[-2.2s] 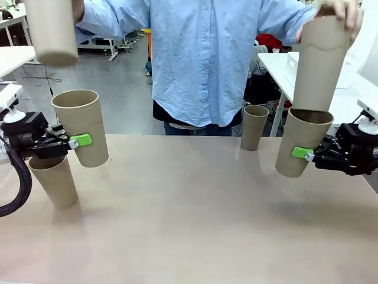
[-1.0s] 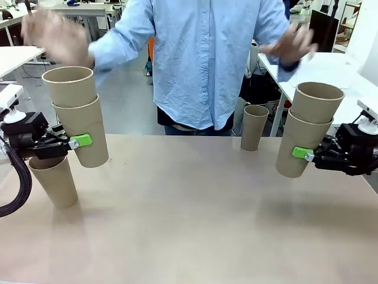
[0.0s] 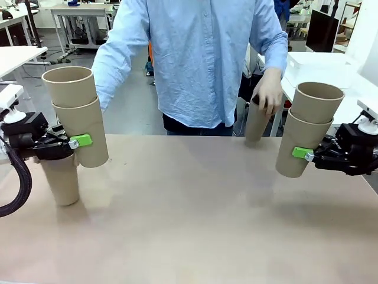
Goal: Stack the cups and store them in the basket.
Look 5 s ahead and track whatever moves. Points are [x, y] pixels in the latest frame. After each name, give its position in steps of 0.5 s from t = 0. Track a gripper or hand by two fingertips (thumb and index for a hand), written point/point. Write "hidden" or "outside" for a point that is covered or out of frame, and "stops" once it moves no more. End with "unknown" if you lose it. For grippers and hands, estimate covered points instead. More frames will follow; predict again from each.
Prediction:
brown cup: [60, 176] [60, 125] [61, 74] [63, 52] [67, 75] [68, 84] stops
brown cup: [258, 121] [284, 98] [310, 75] [324, 70] [321, 90] [320, 98] stops
hand on the left: [77, 164]/[48, 162] [79, 104]/[42, 105] [82, 45]/[35, 48] [92, 13]/[48, 19] [114, 21]/[91, 32] [149, 77]/[142, 84] [169, 125]/[163, 127] [163, 130]/[158, 133] [162, 134]/[156, 137] [167, 133]/[161, 135] [152, 127]/[147, 129]
hand on the right: [252, 99]/[262, 109] [271, 77]/[298, 77] [290, 55]/[334, 46] [294, 35]/[338, 27] [276, 18]/[294, 25] [244, 82]/[249, 89] [230, 129]/[234, 133] [233, 130]/[236, 133] [242, 129]/[245, 130] [234, 133]/[239, 134] [227, 131]/[232, 133]

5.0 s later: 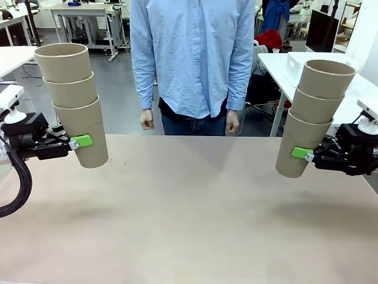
white plastic basket: [321, 69] [321, 69] [321, 69] [321, 69] [321, 69] [321, 69] [320, 69] [315, 63] [307, 54] [299, 51] [291, 54]
hand on the left: [152, 127]/[147, 129] [164, 134]/[158, 137] [193, 132]/[188, 137] [233, 121]/[229, 125] [255, 111]/[252, 114] [298, 96]/[296, 101] [341, 67]/[339, 72] [346, 52]/[344, 58] [327, 47]/[324, 54] [312, 45]/[310, 52] [301, 44]/[301, 52]
hand on the right: [227, 131]/[232, 133] [232, 119]/[234, 122] outside outside outside outside [292, 53]/[292, 63] [292, 45]/[290, 55] [290, 32]/[288, 41] [291, 29]/[287, 35] [292, 33]/[286, 35]

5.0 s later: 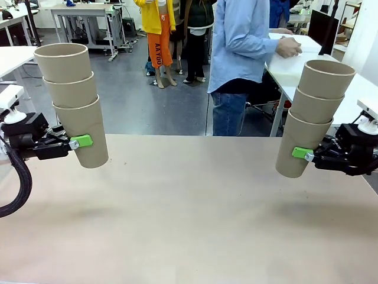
white plastic basket: [291, 54] [289, 56] [258, 80] [219, 92] [201, 105] [198, 131] [197, 165] [195, 165] [194, 162] stops
hand on the left: [301, 44]/[301, 52] [288, 44]/[291, 53] [224, 65]/[227, 76] [173, 73]/[172, 83] [148, 84]/[145, 95] [143, 104]/[134, 117] [139, 129]/[120, 145] [139, 124]/[117, 141] [135, 123]/[116, 138] [129, 122]/[115, 136] [127, 130]/[114, 143]
hand on the right: [292, 33]/[286, 35] [307, 37]/[302, 44] [294, 57]/[289, 66] [265, 73]/[267, 82] [254, 88]/[259, 98] [254, 109]/[264, 122] [253, 134]/[273, 151] [250, 127]/[275, 148] [251, 124]/[275, 146] [252, 122]/[275, 143] [251, 117]/[274, 137]

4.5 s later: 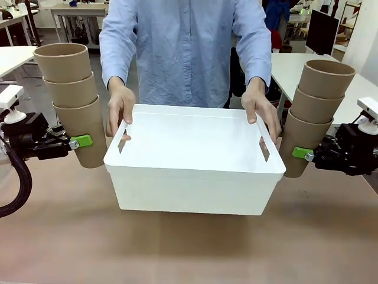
brown cup: [82, 128] [82, 128] [82, 128] [77, 122] [66, 95] [131, 121] [165, 143] [178, 159] [184, 166] [184, 177] [170, 191]
brown cup: [76, 106] [76, 106] [76, 106] [70, 99] [63, 64] [148, 95] [187, 127] [200, 149] [205, 158] [202, 169] [190, 186]
brown cup: [68, 84] [68, 84] [68, 84] [63, 75] [59, 33] [163, 69] [207, 114] [220, 141] [225, 151] [220, 163] [209, 180]
white plastic basket: [194, 160] [193, 161] [200, 161] [201, 161] [203, 158] [200, 156] [198, 154] [197, 154] [197, 153] [200, 154] [198, 158]
hand on the left: [129, 122]/[115, 136] [127, 130]/[114, 143] [130, 143]/[119, 156] [131, 148]/[120, 162] [133, 149]/[123, 162] [132, 147]/[122, 160] [131, 146]/[121, 159] [130, 148]/[119, 159] [129, 149]/[119, 159] [132, 149]/[122, 160] [132, 153]/[124, 166]
hand on the right: [252, 122]/[275, 143] [251, 117]/[274, 137] [250, 109]/[275, 128] [248, 108]/[272, 128] [249, 105]/[272, 125] [249, 104]/[270, 123] [258, 105]/[266, 125] [259, 109]/[265, 126] [259, 109]/[265, 126] [260, 112]/[268, 130] [259, 121]/[265, 137]
robot's left gripper: [92, 139]/[100, 123] [92, 139]/[100, 123] [92, 139]/[100, 123] [89, 136]/[98, 119] [77, 104]/[91, 90] [136, 132]/[141, 116] [174, 159]/[173, 141] [187, 177]/[185, 159] [192, 184]/[191, 165] [196, 183]/[194, 162] [180, 160]/[182, 142]

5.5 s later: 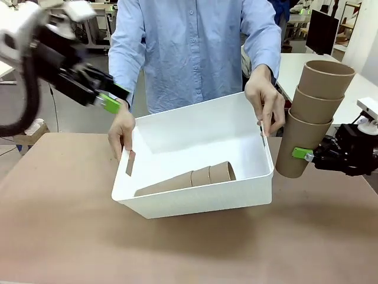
brown cup: [167, 189] [161, 183] [161, 183] [161, 182] [157, 176] [176, 179] [180, 180] [183, 181] [184, 181] stops
brown cup: [188, 183] [181, 180] [182, 180] [181, 180] [179, 177] [197, 184] [201, 185] [205, 185] [205, 186] stops
brown cup: [207, 179] [201, 177] [202, 177] [202, 177] [198, 179] [217, 188] [220, 189] [223, 189] [224, 190] stops
brown cup: [302, 142] [302, 142] [302, 142] [302, 142] [302, 142] [302, 142] [305, 135] [310, 107] [277, 111] [243, 115] [222, 120]
brown cup: [311, 120] [311, 120] [311, 120] [311, 120] [311, 120] [311, 120] [314, 111] [318, 78] [274, 86] [230, 94] [203, 101]
brown cup: [320, 98] [320, 98] [320, 98] [320, 98] [320, 98] [320, 98] [323, 88] [325, 51] [272, 62] [219, 74] [186, 84]
white plastic basket: [196, 157] [189, 159] [188, 160] [187, 160] [179, 154] [174, 149] [177, 149] [180, 149] [181, 149] stops
hand on the left: [128, 149]/[120, 162] [116, 133]/[105, 145] [114, 131]/[105, 145] [112, 129]/[104, 143] [112, 109]/[102, 124] [113, 96]/[102, 113] [118, 94]/[106, 111] [121, 94]/[109, 110] [121, 95]/[110, 112] stops
hand on the right: [260, 119]/[267, 135] [263, 123]/[271, 138] [263, 126]/[271, 140] [263, 127]/[271, 142] [259, 139]/[264, 154] [252, 148]/[257, 165] [256, 149]/[262, 165] [259, 149]/[265, 165] [260, 150]/[265, 165] stops
robot's left gripper: [109, 104]/[121, 92] [45, 95]/[62, 84] [41, 102]/[58, 89] stops
robot's right gripper: [283, 135]/[291, 151] [283, 135]/[291, 151] [283, 135]/[291, 151] [283, 135]/[291, 151] [283, 135]/[291, 151] [283, 135]/[291, 151] [284, 132]/[292, 148] [294, 91]/[302, 104] [248, 86]/[244, 99] [221, 108]/[214, 123] [218, 119]/[210, 136]

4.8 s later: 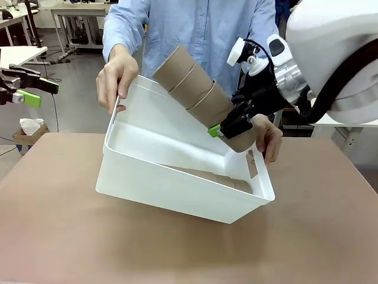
brown cup: [185, 182] [188, 182] [190, 182] [191, 178] [190, 178] [191, 178] [190, 177] [188, 170] [190, 166] stops
brown cup: [207, 186] [209, 187] [211, 187] [211, 183] [211, 183] [211, 183] [210, 182] [209, 173] [212, 167] stops
brown cup: [226, 191] [228, 191] [229, 191] [230, 187] [229, 187] [229, 187] [228, 185] [228, 176] [233, 167] stops
brown cup: [223, 118] [222, 123] [214, 133] [201, 145] [201, 153] [211, 156] [215, 157] [213, 150] [220, 144] stops
brown cup: [204, 98] [203, 105] [193, 119] [180, 136] [181, 144] [191, 147] [196, 151] [193, 146] [200, 143] stops
brown cup: [187, 80] [185, 90] [174, 108] [161, 128] [164, 137] [174, 141] [177, 146] [174, 143] stops
hand on the left: [122, 97]/[112, 114] [124, 97]/[113, 114] [126, 97]/[115, 113] [127, 95]/[116, 110] [127, 97]/[116, 113] [126, 97]/[115, 112] [123, 98]/[113, 113] [114, 98]/[103, 111] [113, 107]/[102, 120] stops
hand on the right: [261, 151]/[266, 166] [263, 151]/[268, 167] [265, 150]/[271, 165] [265, 146]/[271, 161] [264, 147]/[269, 161] [263, 145]/[269, 159] [262, 143]/[268, 157] [260, 131]/[266, 146] [265, 116]/[270, 130] stops
robot's right gripper: [217, 118]/[208, 135] [218, 121]/[211, 139] [206, 134]/[202, 153] [193, 147]/[190, 165] [194, 150]/[190, 170] [206, 121]/[202, 141] [274, 75]/[276, 89] [311, 88]/[321, 100] [322, 92]/[330, 102] [319, 95]/[326, 106] [320, 96]/[327, 106]

